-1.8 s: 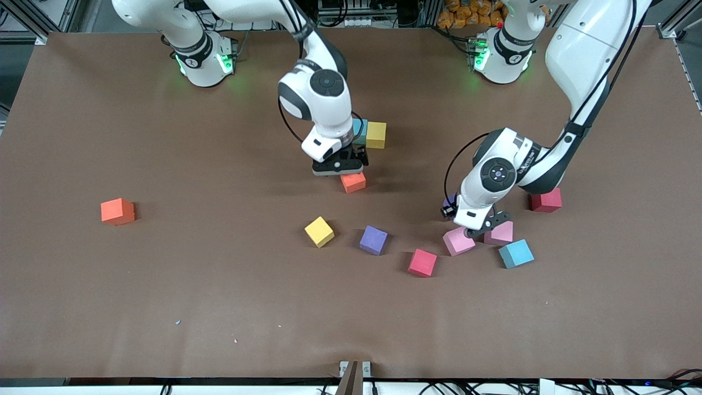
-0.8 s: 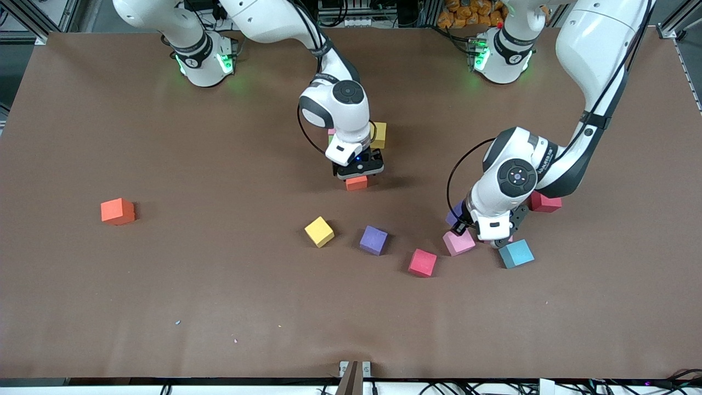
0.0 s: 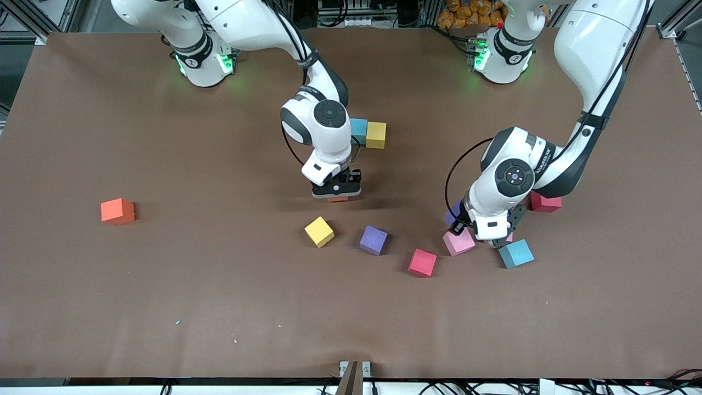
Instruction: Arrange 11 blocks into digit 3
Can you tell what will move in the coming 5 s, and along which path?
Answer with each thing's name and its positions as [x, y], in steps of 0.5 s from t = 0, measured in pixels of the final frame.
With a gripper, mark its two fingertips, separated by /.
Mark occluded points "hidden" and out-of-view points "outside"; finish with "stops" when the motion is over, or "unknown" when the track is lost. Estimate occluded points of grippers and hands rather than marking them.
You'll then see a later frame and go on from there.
orange block: [338, 189] [339, 181] [338, 174] [338, 171] stops
purple block: [457, 214] [457, 214] [457, 214] [457, 214] [457, 214] [457, 214] [452, 214] [447, 213] [440, 211] [425, 205] [404, 199]
robot's left gripper: [455, 228]/[466, 213] [454, 228]/[465, 213] [454, 229]/[465, 213] [454, 229]/[465, 213] [454, 228]/[465, 213] [454, 228]/[465, 213] [453, 228]/[464, 213] [451, 228]/[460, 211] [439, 225]/[446, 208] [425, 219]/[428, 201] [405, 212]/[405, 194]
robot's right gripper: [328, 194]/[346, 193] [331, 185]/[348, 184] [329, 179]/[346, 178] [328, 176]/[345, 175] [330, 173]/[347, 172] [330, 173]/[347, 172] [330, 172]/[347, 172] [329, 172]/[346, 171] [320, 170]/[347, 169] [322, 172]/[350, 172] [309, 190]/[340, 188]

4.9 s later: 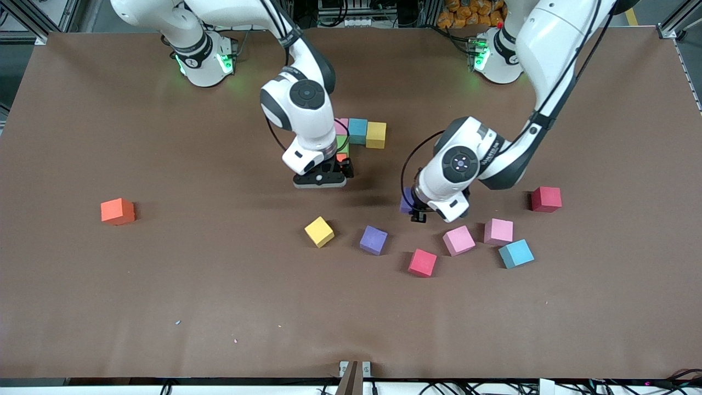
purple block: [412, 201] [382, 190] [370, 179] [367, 175] [363, 171] [360, 168] stops
yellow block: [319, 232] [319, 232] [319, 232] [319, 232] [320, 232] [320, 232] [318, 233] [315, 236] [319, 226] [326, 210] [330, 197]
robot's left gripper: [412, 214]/[412, 195] [382, 202]/[381, 185] [369, 189]/[367, 172] [369, 185]/[367, 169] [361, 178]/[360, 162] [360, 178]/[359, 162] [358, 176]/[357, 161] [360, 184]/[358, 158] [359, 174]/[358, 148] [370, 181]/[371, 155] [399, 219]/[402, 191]
robot's right gripper: [312, 185]/[342, 184] [299, 218]/[331, 210] [302, 238]/[332, 227] [308, 245]/[337, 233] [308, 245]/[337, 232] [309, 242]/[336, 229] [309, 240]/[336, 227] [306, 245]/[323, 237] [301, 241]/[318, 236] [312, 220]/[330, 218] [320, 201]/[337, 200]

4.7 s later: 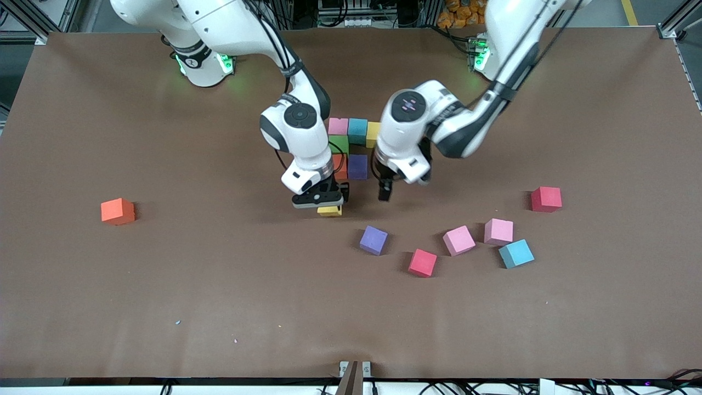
yellow block: [329, 204] [331, 192] [331, 190] [332, 187] [334, 187] stops
pink block: [458, 240] [458, 240] [458, 240] [458, 240] [458, 240] [458, 240] [458, 240] [455, 238] [442, 225] [428, 213] [416, 200]
robot's left gripper: [382, 198]/[383, 170] [410, 230]/[414, 201] [455, 249]/[451, 219] [466, 249]/[457, 220] [468, 250]/[457, 221] [471, 253]/[458, 225] [468, 254]/[455, 228] [464, 252]/[455, 234] [459, 253]/[452, 235] [435, 231]/[433, 212] [417, 210]/[417, 191]
robot's right gripper: [320, 211]/[337, 209] [322, 198]/[339, 197] [323, 196]/[340, 195] [324, 192]/[341, 191] [324, 193]/[341, 191] [327, 194]/[343, 192] stops

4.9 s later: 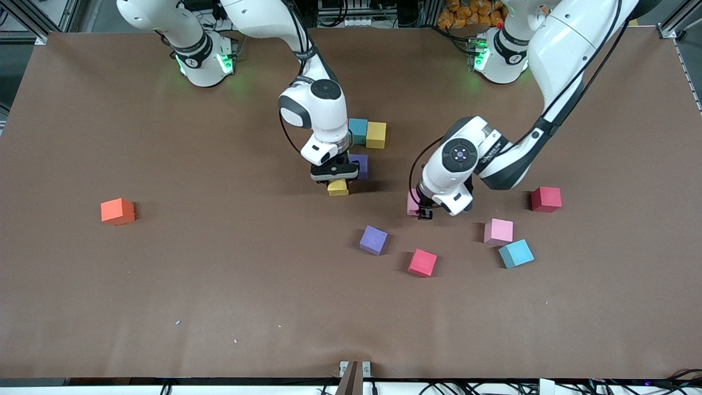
pink block: [418, 203] [409, 191] [400, 180] [389, 174] [384, 172] [381, 171] stops
robot's left gripper: [420, 213]/[420, 194] [409, 201]/[410, 183] [401, 190]/[402, 172] [390, 182]/[389, 164] [385, 181]/[385, 164] [382, 182]/[382, 165] [379, 180]/[379, 163] [377, 180]/[377, 163] [377, 183]/[377, 158] [378, 179]/[379, 153] [398, 186]/[398, 158]
robot's right gripper: [329, 190]/[346, 188] [330, 190]/[346, 188] [324, 189]/[352, 187] [322, 196]/[351, 194] [304, 217]/[336, 214] [288, 237]/[320, 234] [290, 250]/[323, 244] [309, 246]/[341, 242] [314, 247]/[344, 250] [335, 239]/[361, 247] [344, 235]/[369, 246]

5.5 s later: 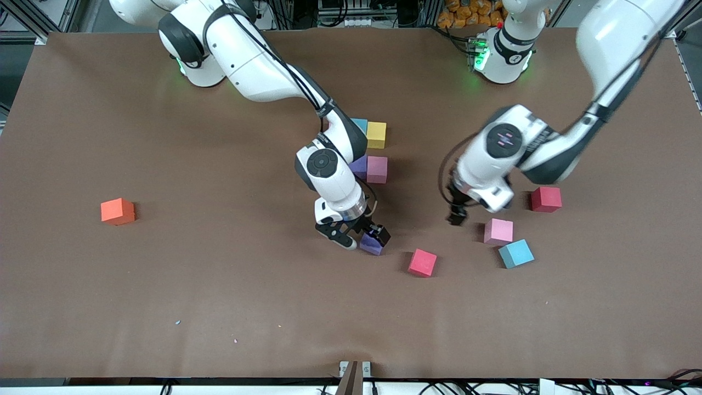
purple block: [373, 240] [373, 240] [373, 240] [369, 241] [365, 241] [357, 240] [348, 238] [336, 233] [333, 225] [338, 214] [336, 209]
pink block: [498, 232] [498, 232] [498, 232] [498, 232] [498, 232] [498, 232] [497, 232] [490, 238] [463, 236] [442, 232] [437, 232]
robot's left gripper: [449, 218]/[448, 189] [503, 239]/[501, 210] [507, 245]/[507, 216] [503, 247]/[503, 219] [499, 246]/[499, 218] [502, 247]/[502, 219] [501, 243]/[501, 224] [496, 251]/[496, 234] [467, 249]/[466, 231] [446, 244]/[446, 226] [443, 244]/[442, 226]
robot's right gripper: [359, 232]/[383, 245] [359, 237]/[384, 247] [360, 236]/[386, 245] [351, 242]/[374, 249] [354, 244]/[373, 249] [352, 243]/[370, 246] [343, 241]/[362, 242] [322, 240]/[341, 240] [322, 230]/[340, 229] [328, 221]/[346, 218] [326, 214]/[343, 212]

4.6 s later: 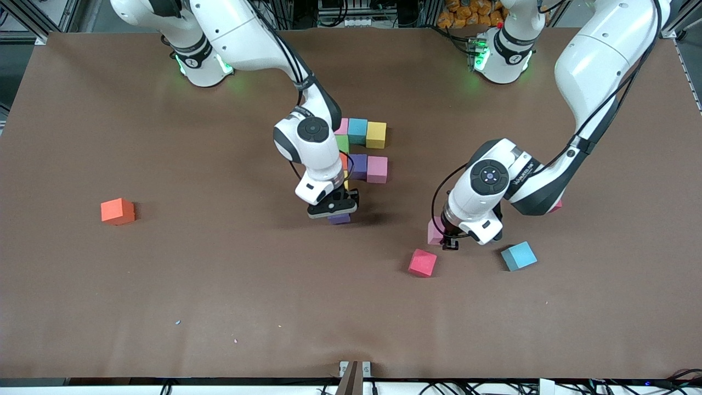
pink block: [439, 232] [437, 232] [426, 227] [418, 227] [412, 227] [408, 226] [405, 224] [403, 223] [400, 223] [391, 219] [378, 211]
robot's left gripper: [444, 244]/[444, 226] [443, 244]/[442, 226] [432, 239]/[432, 222] [423, 239]/[424, 221] [414, 238]/[415, 221] [414, 239]/[414, 221] [410, 237]/[411, 220] [407, 236]/[409, 218] [404, 235]/[404, 218] [397, 234]/[397, 217] [375, 218]/[375, 202]
robot's right gripper: [330, 218]/[347, 215] [326, 214]/[343, 212] [327, 213]/[345, 210] [329, 212]/[347, 210] [331, 211]/[348, 209] [331, 208]/[348, 206] [332, 207]/[350, 205] [326, 205]/[353, 203] [324, 207]/[352, 205] [291, 218]/[322, 214] [212, 232]/[246, 226]

